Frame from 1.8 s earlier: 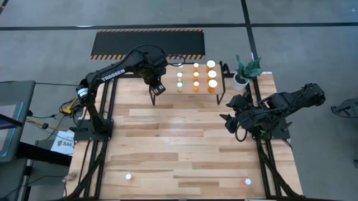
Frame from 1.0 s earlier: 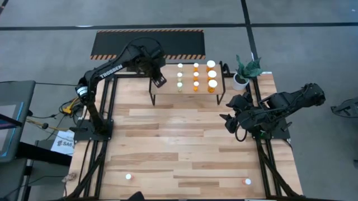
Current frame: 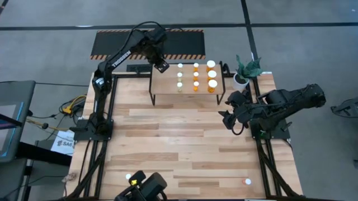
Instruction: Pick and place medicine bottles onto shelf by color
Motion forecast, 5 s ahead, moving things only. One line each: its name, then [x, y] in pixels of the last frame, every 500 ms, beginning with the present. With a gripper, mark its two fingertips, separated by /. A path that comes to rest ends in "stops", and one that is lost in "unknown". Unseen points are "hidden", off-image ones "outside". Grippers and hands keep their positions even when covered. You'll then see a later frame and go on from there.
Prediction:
robot's left gripper: [159, 64]/[161, 67] [157, 67]/[159, 70] [158, 67]/[160, 69] [157, 68]/[159, 70] [157, 68]/[159, 70] [156, 69]/[158, 71] [156, 68]/[159, 71] [157, 66]/[160, 70] [150, 59]/[153, 63] [148, 67]/[149, 72] [152, 74]/[152, 74]

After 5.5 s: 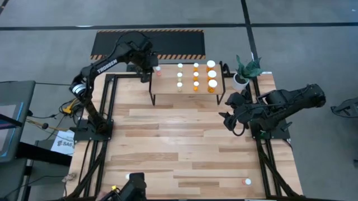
pink medicine bottle with white cap: [158, 71] [159, 70] [161, 70] [161, 70] [161, 70] [162, 69] [163, 69] [163, 69] [164, 68] stops
robot's left gripper: [154, 72]/[154, 72] [156, 71]/[156, 71] [158, 70]/[158, 70] [156, 76]/[156, 76] [158, 75]/[158, 75] [159, 70]/[159, 70] [161, 73]/[161, 73] [159, 69]/[159, 69] [161, 69]/[161, 69] [160, 70]/[160, 70] [154, 77]/[154, 77]
robot's right gripper: [219, 112]/[225, 103] [218, 111]/[225, 101] [218, 111]/[225, 101] [218, 111]/[225, 101] [218, 111]/[225, 101] [218, 111]/[225, 101] [218, 111]/[225, 101] [218, 109]/[225, 100] [218, 109]/[225, 100] [218, 110]/[225, 101] [218, 121]/[222, 110]

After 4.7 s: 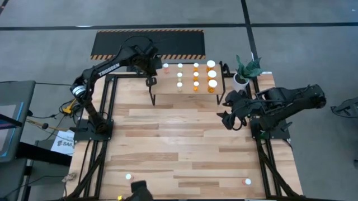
robot's left gripper: [157, 75]/[157, 75] [147, 88]/[147, 88] [127, 130]/[127, 130] [130, 162]/[130, 162] [148, 162]/[148, 162] [158, 151]/[158, 151] [162, 145]/[162, 145] stops
robot's right gripper: [217, 113]/[223, 104] [217, 125]/[220, 113] [219, 149]/[221, 138] [229, 185]/[236, 176] [242, 192]/[253, 186] [242, 182]/[253, 177] [241, 184]/[252, 179] [242, 183]/[251, 179] [244, 183]/[251, 180] [246, 184]/[252, 181] [248, 181]/[253, 178]

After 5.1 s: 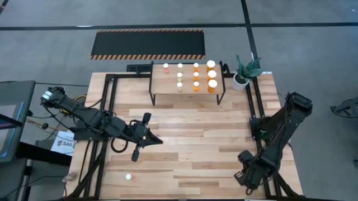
pink medicine bottle with white cap: hidden hidden hidden [178, 77] [173, 78] [171, 80] hidden hidden hidden [171, 87] [171, 87]
robot's left gripper: [163, 142]/[163, 142] [166, 133]/[166, 133] [168, 102]/[168, 102] [156, 70]/[156, 70] [150, 61]/[150, 61] [149, 62]/[149, 62] [149, 71]/[149, 71] [153, 82]/[153, 83] [167, 81]/[169, 90] [173, 83]/[174, 91] [172, 86]/[173, 90]
robot's right gripper: [248, 176]/[253, 174] [230, 139]/[233, 136] [206, 101]/[207, 96] [186, 78]/[185, 73] [177, 78]/[173, 74] [178, 78]/[174, 75] [177, 85]/[173, 83] stops

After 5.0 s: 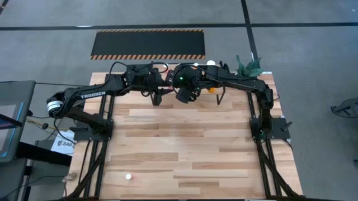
pink medicine bottle with white cap: [171, 87] [172, 86] [172, 84] [169, 78] [166, 74] [167, 81] [166, 83] stops
robot's left gripper: [172, 86]/[173, 90] [173, 87]/[173, 90] [171, 79]/[172, 82] [170, 71]/[172, 73] [167, 76]/[169, 77] [165, 82]/[168, 83] [165, 82]/[167, 83] [164, 82]/[169, 83] [164, 81]/[171, 83] [152, 70]/[163, 72] [144, 66]/[152, 70]
robot's right gripper: [177, 86]/[173, 83] [177, 86]/[173, 83] [177, 86]/[171, 78] [205, 78]/[201, 65] [212, 78]/[209, 65] [210, 76]/[207, 62] [209, 75]/[207, 62] [210, 75]/[207, 62] [210, 75]/[207, 62] [209, 75]/[206, 62] [188, 72]/[188, 59]

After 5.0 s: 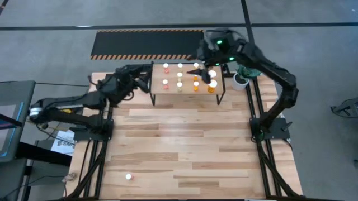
robot's left gripper: [144, 66]/[152, 70] [135, 63]/[143, 68] [136, 68]/[142, 74] [136, 65]/[142, 69] [133, 61]/[139, 65] [136, 63]/[141, 67] [138, 65]/[143, 70] stops
robot's right gripper: [188, 72]/[188, 59] [176, 87]/[176, 77] [172, 86]/[173, 76] [169, 85]/[169, 76] [165, 84]/[167, 76] [161, 83]/[163, 73] [162, 85]/[165, 76] [162, 82]/[164, 72] [164, 79]/[165, 67] [167, 82]/[168, 71] [170, 71]/[174, 61]

